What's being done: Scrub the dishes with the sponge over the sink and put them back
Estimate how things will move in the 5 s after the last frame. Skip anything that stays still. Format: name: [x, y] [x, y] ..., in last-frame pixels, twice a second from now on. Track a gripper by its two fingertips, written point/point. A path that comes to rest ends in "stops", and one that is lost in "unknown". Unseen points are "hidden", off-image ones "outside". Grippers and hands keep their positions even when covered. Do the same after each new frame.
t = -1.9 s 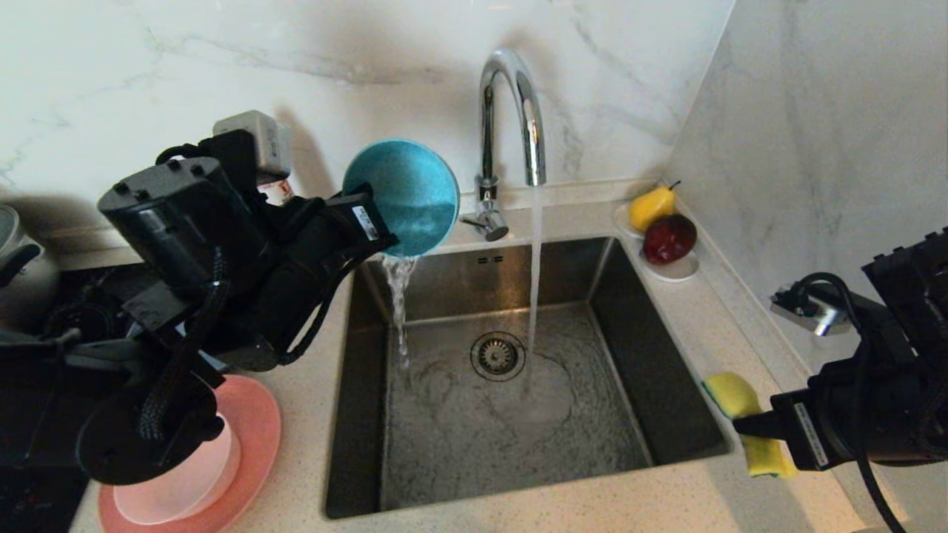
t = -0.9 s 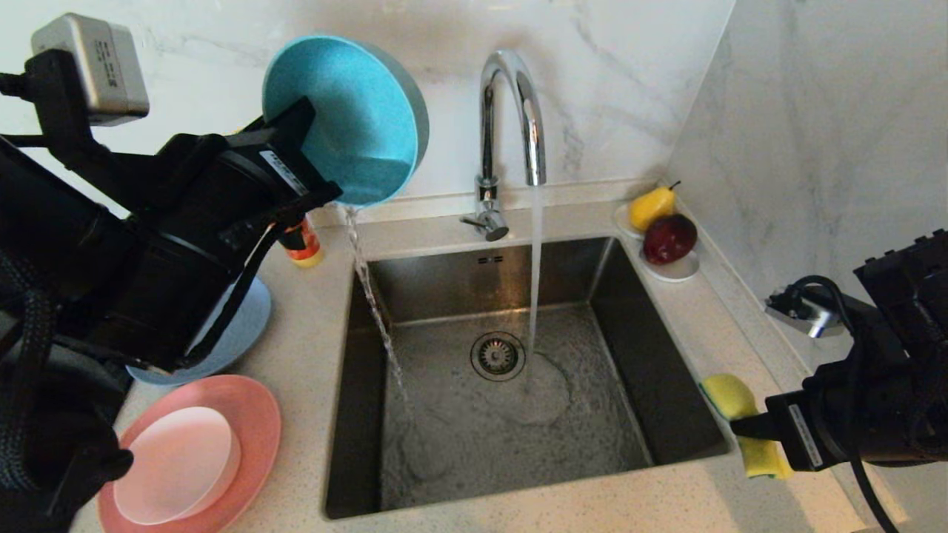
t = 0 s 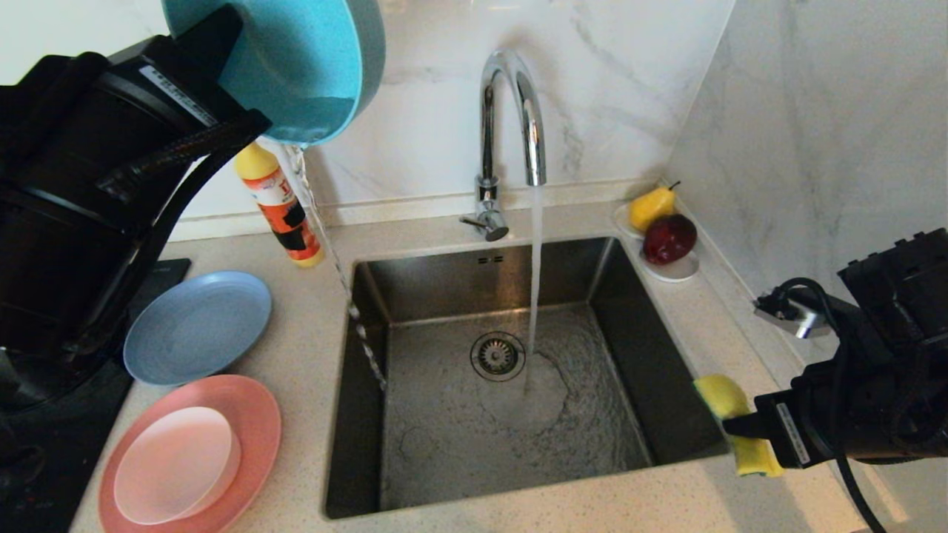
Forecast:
teal bowl: [273, 41] [344, 161] [372, 358] [423, 365] [452, 364] [454, 353] [467, 354] [476, 363] [476, 363] [474, 361] [470, 354]
yellow and green sponge: [738, 426] [742, 417] [757, 432] [691, 466] [621, 485] [550, 480] [511, 467] [511, 432] [518, 389] [506, 376] [493, 401]
robot's left gripper: [228, 24]/[231, 23] [305, 144]/[308, 144] [347, 323]/[349, 323] [397, 360]/[400, 360] [412, 339]/[415, 340] [408, 313]/[411, 314] [427, 315]/[430, 316] [431, 324]/[433, 325] [429, 321]/[432, 322] [427, 320]/[430, 321] [425, 313]/[428, 314]
robot's right gripper: [733, 425]/[734, 425] [736, 413]/[737, 413] [748, 430]/[749, 429] [706, 491]/[707, 490] [610, 501]/[612, 500] [538, 486]/[540, 486] [496, 467]/[498, 467] [501, 423]/[503, 424] [510, 388]/[511, 388] [499, 373]/[500, 373] [487, 399]/[489, 400]

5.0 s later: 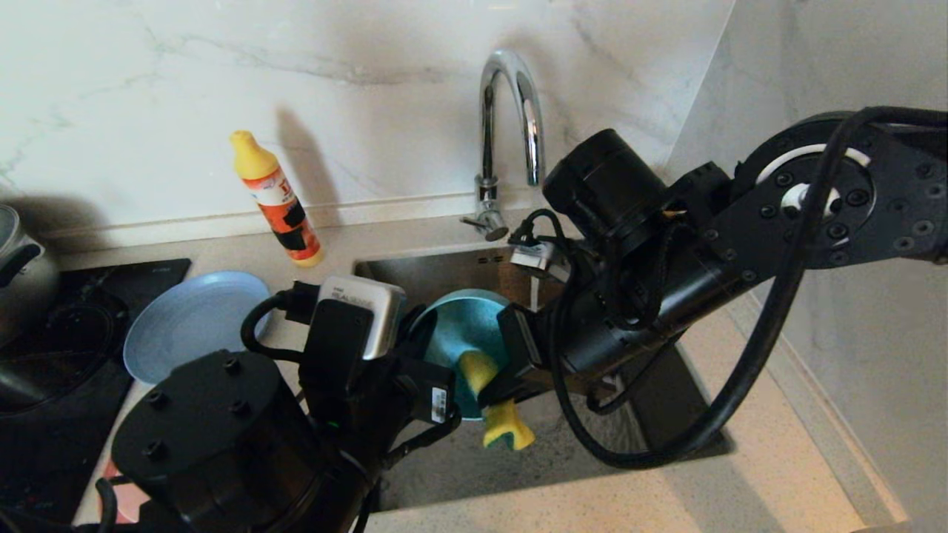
yellow and green sponge: [493, 401] [506, 390] [519, 379] [521, 360] [494, 385] [473, 419] [484, 404] [519, 363] [551, 342] [583, 324] [655, 306]
robot's right gripper: [487, 399]/[489, 400] [467, 410]/[469, 410] [512, 388]/[513, 388] [517, 350]/[519, 351] [488, 382]/[489, 382] [459, 420]/[461, 420] [477, 404]/[479, 404] [512, 361]/[514, 361] [540, 336]/[542, 337] [572, 324]/[574, 324] [640, 303]/[641, 304]

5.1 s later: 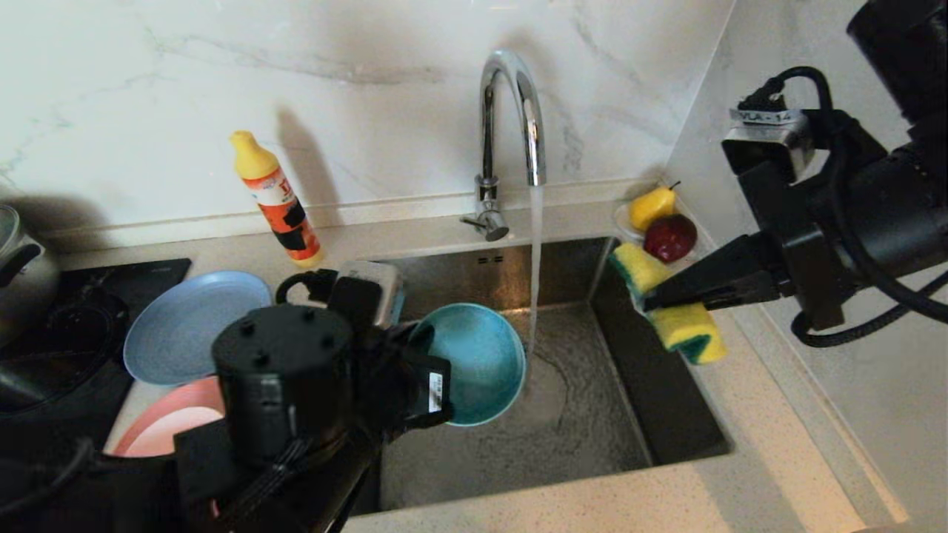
teal bowl: [465, 364] [487, 360] [501, 335] [511, 324] [513, 320] [502, 322] [470, 306] [414, 254] [376, 171] [333, 105] [283, 47]
yellow and green sponge: [667, 303] [744, 328] [770, 338] [768, 341] [756, 344] stops
robot's left gripper: [422, 330]/[424, 330] [445, 348]/[447, 348] [461, 330]/[463, 329] [474, 322]/[476, 322] [477, 317]/[479, 316] [470, 322]/[472, 322] [433, 310]/[435, 310] [367, 256]/[370, 255] [332, 163]/[335, 162] [287, 97]/[290, 97] [235, 41]/[238, 40]
robot's right gripper: [652, 303]/[653, 304] [723, 327]/[724, 328] [746, 337]/[747, 339] [745, 338]/[746, 339] [733, 341]/[734, 342] stops

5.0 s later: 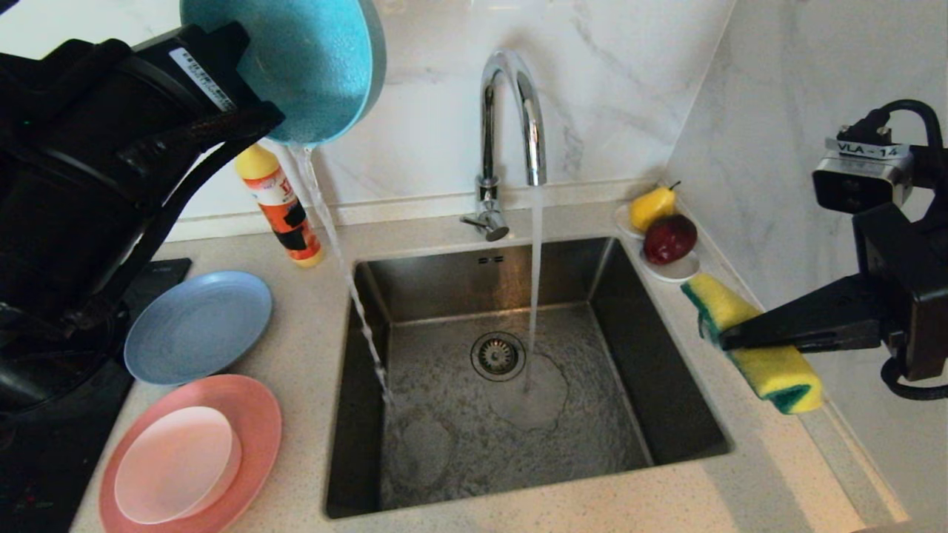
teal bowl: [283, 47] [275, 37] [252, 0] [288, 66] [326, 158] [281, 248] [170, 259] [59, 270] [22, 323] [33, 360] [38, 363]
yellow and green sponge: [751, 342] [751, 342] [749, 345] [756, 343] [765, 342] [772, 344] [764, 354] [757, 364] [752, 370] stops
robot's left gripper: [235, 41]/[238, 40] [228, 35]/[231, 33] outside [254, 62]/[257, 61] [305, 180]/[307, 180] [243, 255]/[245, 255] [94, 246]/[96, 244] outside outside outside outside/[11, 372]
robot's right gripper: [731, 340]/[732, 341] [731, 340]/[732, 341] [730, 343]/[731, 344] [737, 340]/[738, 341] [745, 340]/[745, 341] [748, 342]/[749, 343] [745, 356]/[746, 358] [738, 362]/[739, 363] [735, 368]/[736, 369] stops

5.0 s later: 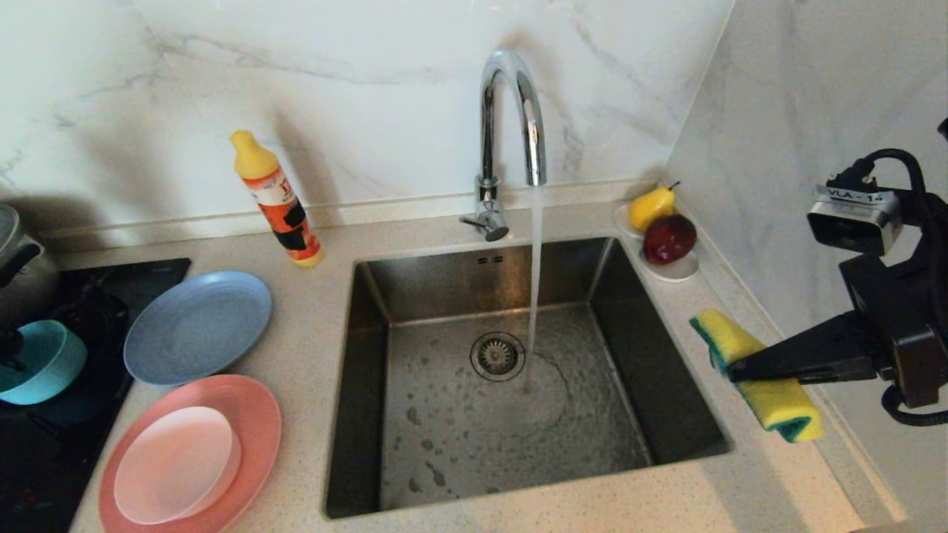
yellow and green sponge: [755, 375] [761, 372] [766, 375] [764, 378] [764, 385] [761, 389] [762, 389] [765, 388] [769, 389] stops
robot's left gripper: outside/[11, 372] outside/[16, 321] outside [30, 443]/[32, 443] [57, 522]/[118, 491] outside/[157, 489] [108, 522]/[192, 473] [94, 488]/[182, 438] [114, 462]/[201, 423] [137, 469]/[219, 431] [123, 470]/[209, 433]
robot's right gripper: [738, 372]/[739, 373] [741, 370]/[742, 371] [748, 372]/[749, 373] [747, 375]/[748, 375] [747, 383]/[748, 384] [743, 384]/[744, 385] [746, 386]/[747, 387] [749, 385]/[750, 386] stops

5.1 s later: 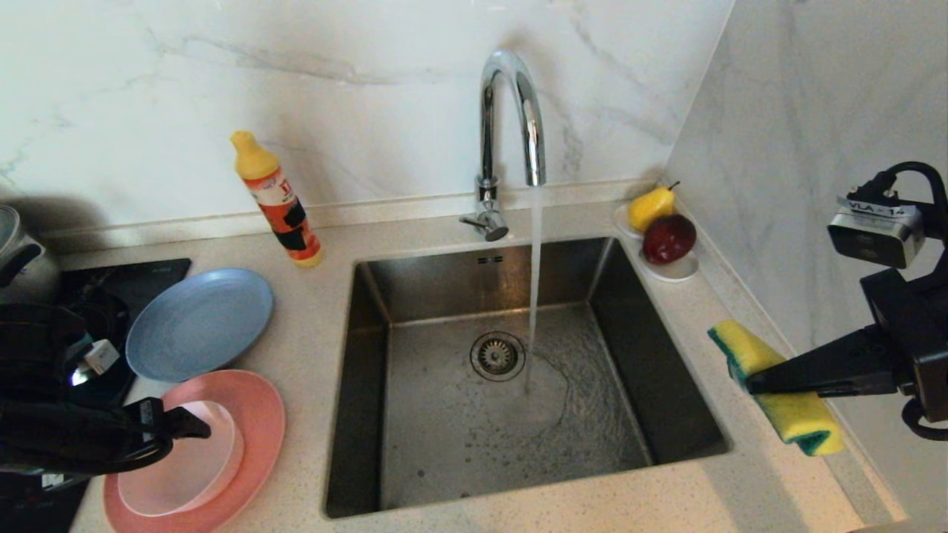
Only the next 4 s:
yellow and green sponge: [775, 386] [774, 386] [773, 385] [773, 387] [770, 387] [770, 388] [775, 388] [785, 387] [796, 385]
light pink bowl: [181, 459] [154, 462] [139, 463] [142, 458] [155, 434] [156, 416] [124, 383] [98, 332] [224, 302]
pink plate: [194, 455] [169, 458] [154, 459] stops
robot's left gripper: [117, 467]/[204, 431] [91, 469]/[183, 432] [80, 469]/[172, 429] [92, 478]/[179, 431] [110, 465]/[162, 436] [120, 446]/[122, 445] [99, 427]/[101, 426] [45, 355]/[46, 354] [170, 313]/[171, 312]
robot's right gripper: [757, 385]/[757, 385] [756, 384]/[757, 384] [756, 382]/[757, 383] [756, 384]/[757, 385] [755, 384]/[756, 385] [753, 385]/[754, 386] [757, 385]/[758, 385] [766, 386]/[767, 387] [777, 381]/[777, 382]

